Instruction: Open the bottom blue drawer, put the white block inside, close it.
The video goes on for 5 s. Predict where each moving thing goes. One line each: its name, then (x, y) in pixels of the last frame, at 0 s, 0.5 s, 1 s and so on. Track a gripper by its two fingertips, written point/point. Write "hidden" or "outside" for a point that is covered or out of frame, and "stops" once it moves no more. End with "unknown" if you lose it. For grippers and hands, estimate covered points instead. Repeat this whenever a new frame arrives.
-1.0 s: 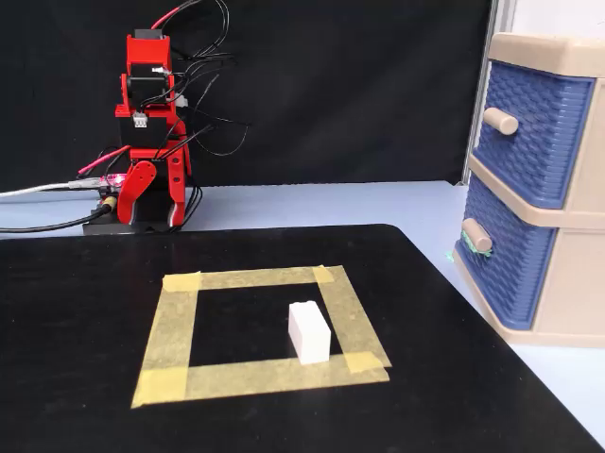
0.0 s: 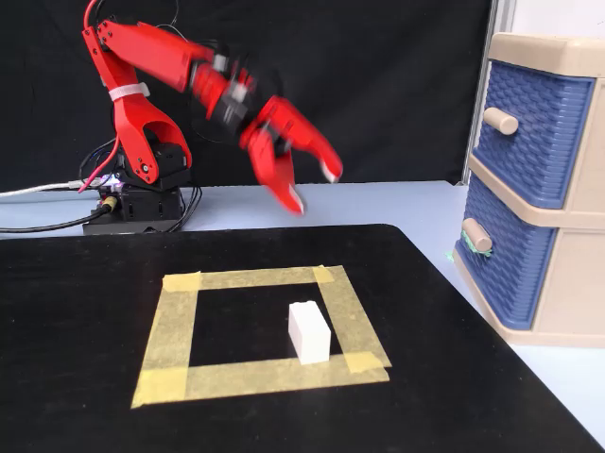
blue drawer with green-marked handle: (552, 248) (552, 248) (552, 248) (552, 248) (467, 243) (467, 243) (467, 243) (467, 243) (467, 243) (474, 244) (490, 245)
white block: (309, 332) (309, 332) (309, 332) (309, 332) (309, 332) (309, 332) (309, 332) (309, 333) (340, 247) (389, 118) hidden
red robot gripper: (302, 212)/(337, 179) (409, 272)/(424, 225) (463, 272)/(475, 223) (478, 258)/(485, 225) (387, 254)/(398, 223) (281, 171)/(332, 152) (269, 293)/(330, 282) (281, 346)/(334, 336) (320, 270)/(365, 254) (373, 156)/(416, 132) (378, 193)/(425, 176)

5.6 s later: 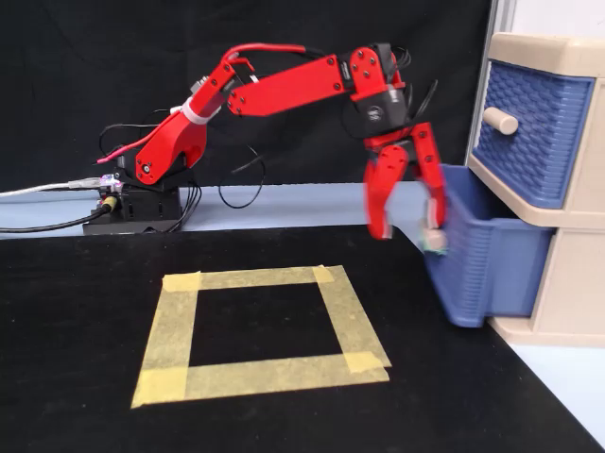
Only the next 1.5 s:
blue drawer with green-marked handle: (510, 246) (526, 247) (542, 248) (552, 248)
red robot gripper: (384, 238)/(435, 227) (286, 231)/(336, 225) (189, 225)/(237, 222) (130, 221)/(178, 221)

